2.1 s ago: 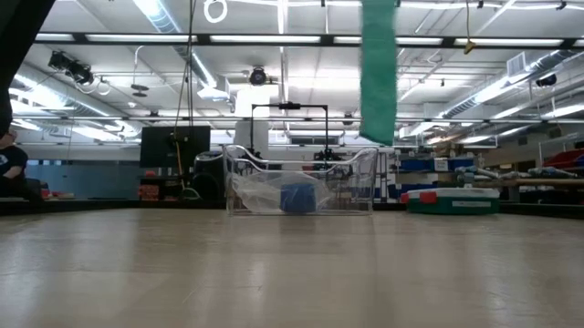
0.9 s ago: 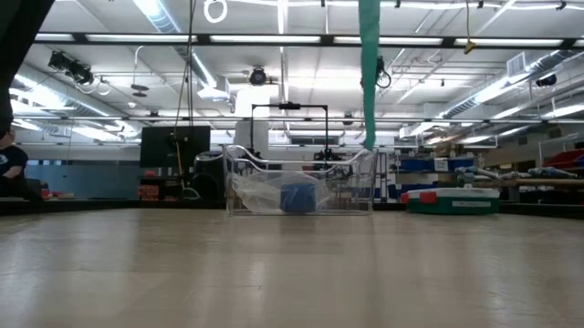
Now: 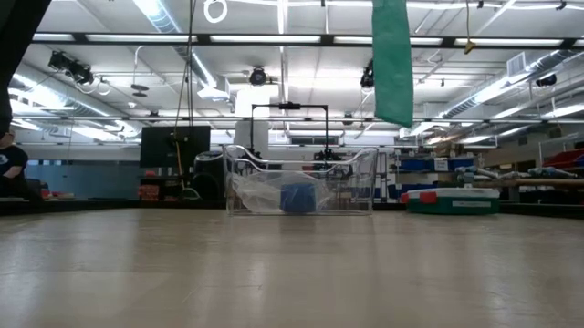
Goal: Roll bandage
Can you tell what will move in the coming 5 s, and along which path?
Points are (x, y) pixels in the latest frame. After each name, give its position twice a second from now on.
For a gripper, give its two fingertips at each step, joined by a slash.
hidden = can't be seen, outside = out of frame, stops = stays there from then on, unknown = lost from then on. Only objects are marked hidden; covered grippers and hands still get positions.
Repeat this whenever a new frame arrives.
green bandage roll: (392, 62) (403, 63) (388, 81) (381, 86) (375, 87) (369, 89) (371, 82) (370, 67) (343, 45) (336, 36) (341, 62)

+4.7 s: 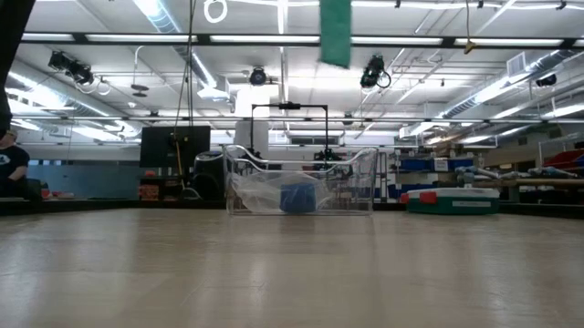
green bandage roll: (335, 33) (345, 81) (356, 98) (355, 100) (353, 95) (355, 92) (352, 81) (347, 65) (345, 46) (340, 32) (333, 17)

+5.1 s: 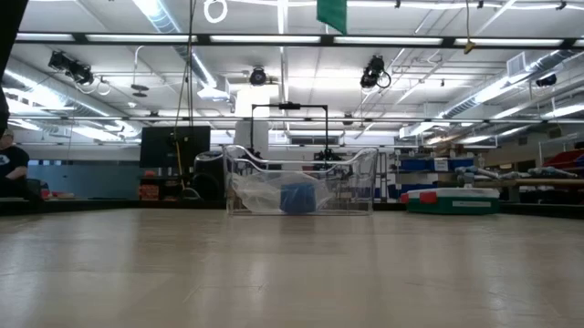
green bandage roll: (332, 15) (342, 23) (340, 16) hidden (338, 4) (344, 3) hidden hidden hidden hidden hidden

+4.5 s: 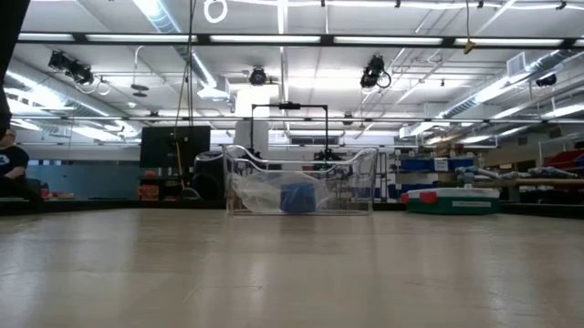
green bandage roll: hidden hidden hidden hidden hidden hidden hidden hidden hidden (447, 26) (379, 39)

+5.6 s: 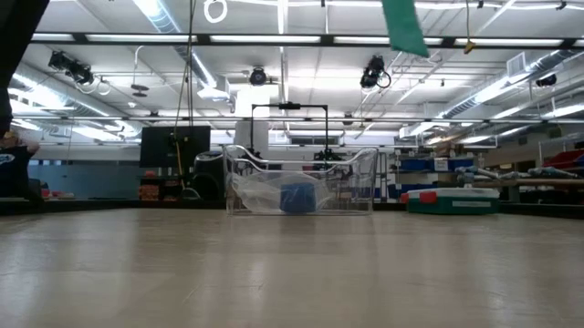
green bandage roll: (403, 28) (348, 32) (357, 36) (351, 36) (348, 38) (358, 31) (345, 19) hidden (336, 19) (331, 95) (327, 127)

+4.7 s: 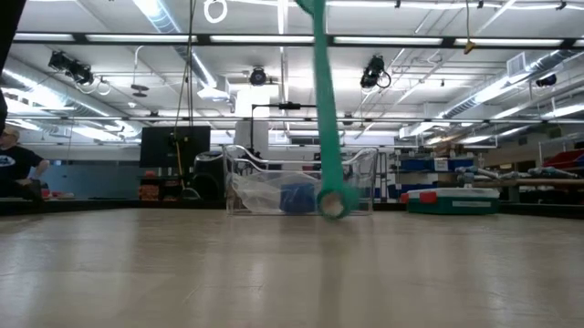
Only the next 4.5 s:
green bandage roll: (328, 126) (326, 128) (323, 129) (321, 126) (350, 123) (353, 128) (339, 177) (335, 200) (334, 213) (334, 216)
left gripper: outside outside outside outside outside outside (302, 37)/(310, 0) (306, 44)/(315, 7) (311, 53)/(321, 15) (280, 70)/(292, 34)
right gripper: outside outside (381, 12)/(386, 20) (378, 67)/(384, 71) (397, 99)/(402, 103) (435, 109)/(441, 112) (431, 109)/(437, 113) (403, 124)/(409, 128) (371, 142)/(377, 147) (355, 165)/(363, 169)

